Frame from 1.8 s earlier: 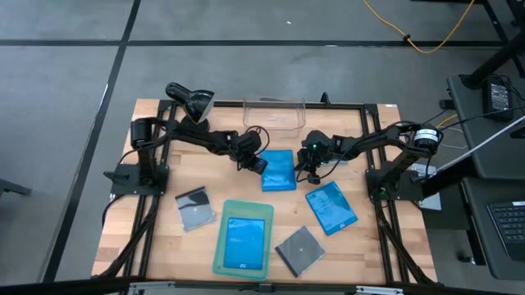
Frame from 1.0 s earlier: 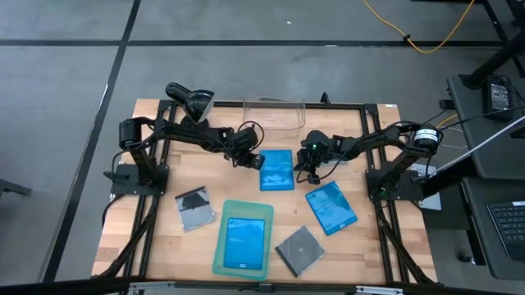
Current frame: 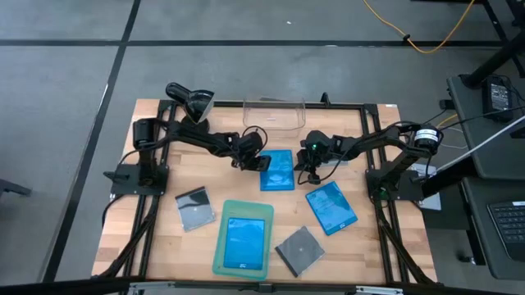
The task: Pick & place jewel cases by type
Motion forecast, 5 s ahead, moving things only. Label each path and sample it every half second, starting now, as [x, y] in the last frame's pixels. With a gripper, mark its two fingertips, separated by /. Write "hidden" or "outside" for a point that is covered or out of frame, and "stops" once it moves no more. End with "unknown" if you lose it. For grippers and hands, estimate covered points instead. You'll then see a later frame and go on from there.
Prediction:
blue Blu-ray case: [277, 170] [278, 170] [279, 170] [279, 170] [278, 170] [275, 171] [270, 174] [269, 175] [266, 166] [267, 150] [270, 133]
robot's left gripper: [260, 171]/[267, 171] [264, 173]/[271, 173] [265, 172]/[271, 173] [265, 172]/[271, 173] [265, 166]/[272, 169] [277, 161]/[282, 165] [276, 162]/[280, 165] [274, 165]/[275, 165] [271, 155]/[272, 156] [271, 137]/[272, 137] [272, 122]/[272, 123]
robot's right gripper: [294, 169]/[294, 169] [295, 169]/[295, 169] [295, 170]/[295, 170] [294, 170]/[294, 170] [294, 170]/[294, 170] [291, 171]/[291, 170] [291, 173]/[291, 173] [292, 173]/[292, 173] [294, 168]/[294, 167] [294, 155]/[294, 155] [300, 133]/[300, 133]

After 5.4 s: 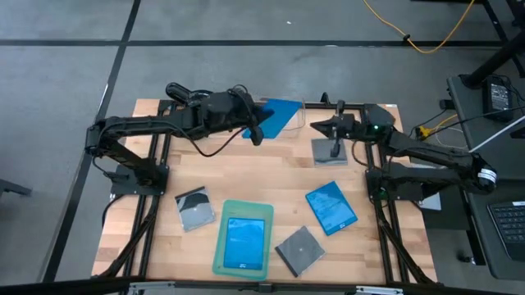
blue Blu-ray case: [272, 119] [277, 117] [282, 116] [282, 116] [280, 116] [279, 116] [275, 104] [271, 92] [269, 92] [272, 100] [277, 113]
robot's left gripper: [273, 110]/[273, 111] [277, 109]/[277, 110] [276, 103]/[276, 103] [273, 87]/[273, 87] [273, 91]/[273, 91] [275, 105]/[275, 106] [276, 108]/[276, 109] [273, 98]/[273, 99] [275, 106]/[275, 107] [276, 114]/[276, 115] [276, 109]/[276, 110]

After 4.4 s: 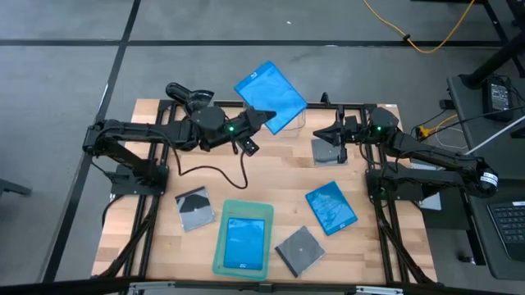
blue Blu-ray case: [271, 98] [276, 110] [281, 123] [282, 141] [277, 166] [267, 191] [252, 217] [251, 238] [245, 247] stops
robot's left gripper: [276, 114]/[276, 114] [276, 109]/[276, 110] [280, 118]/[280, 119] [281, 124]/[281, 124] [276, 145]/[276, 145] [261, 182]/[262, 183] [249, 201]/[249, 201] [250, 222]/[250, 223] [245, 231]/[246, 231] [249, 229]/[250, 229] [249, 230]/[253, 231]
robot's right gripper: [314, 133]/[314, 133] [314, 133]/[314, 133] [314, 135]/[314, 135] [314, 139]/[314, 139] [320, 147]/[320, 147] stops

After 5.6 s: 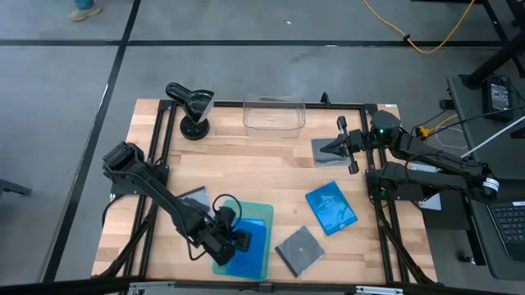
blue Blu-ray case: [331, 208] [331, 208] [331, 208] [330, 207] [322, 204] [314, 200] [303, 192] [284, 173] [280, 168] [282, 167] [284, 167]
robot's left gripper: [235, 235]/[247, 238] [221, 222]/[233, 225] [231, 189]/[237, 191] [234, 163]/[234, 163] [230, 143]/[230, 143] [236, 141]/[236, 141] [237, 142]/[237, 142] [239, 148]/[239, 148] [247, 162]/[247, 162] [254, 170]/[256, 171] [263, 178]/[268, 178]
robot's right gripper: [321, 151]/[321, 150] [321, 154]/[321, 154] [323, 167]/[323, 167] [331, 181]/[331, 181] [343, 203]/[343, 203] [336, 215]/[336, 215] [312, 195]/[312, 195] [291, 176]/[291, 176] [283, 169]/[283, 169] [295, 166]/[295, 166] [306, 154]/[306, 154]

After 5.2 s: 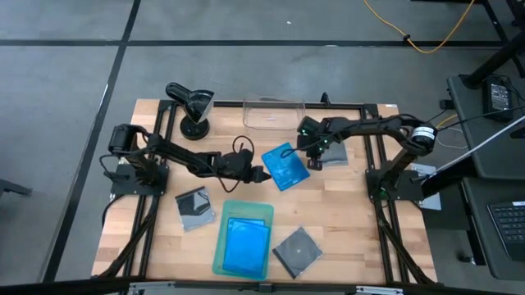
blue Blu-ray case: [285, 166] [285, 166] [283, 168] [277, 171] [276, 171] [278, 171] [282, 165] stops
robot's left gripper: [267, 177]/[271, 177] [261, 173]/[267, 173] [256, 176]/[262, 175] [251, 172]/[257, 172] [259, 175]/[265, 174] [265, 171]/[270, 171] [273, 156]/[278, 156] [273, 158]/[278, 158] [277, 160]/[282, 161] [278, 159]/[281, 159] [275, 160]/[275, 160]
robot's right gripper: [307, 155]/[307, 155] [305, 159]/[305, 159] [300, 165]/[300, 164] [294, 171]/[294, 171] stops

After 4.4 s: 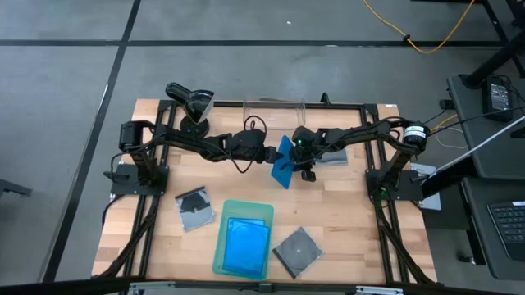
blue Blu-ray case: [285, 162] [283, 163] [281, 163] [280, 164] [277, 166] [277, 168] [278, 171] [281, 174] stops
robot's left gripper: [279, 159]/[282, 159] [276, 160]/[276, 160] [274, 158]/[274, 158] [268, 160]/[268, 160] [266, 158]/[266, 158] [266, 159]/[266, 159] [271, 162]/[271, 162] [271, 168]/[275, 170] [274, 170]/[278, 171] [264, 173]/[267, 174] [266, 174]/[268, 175]

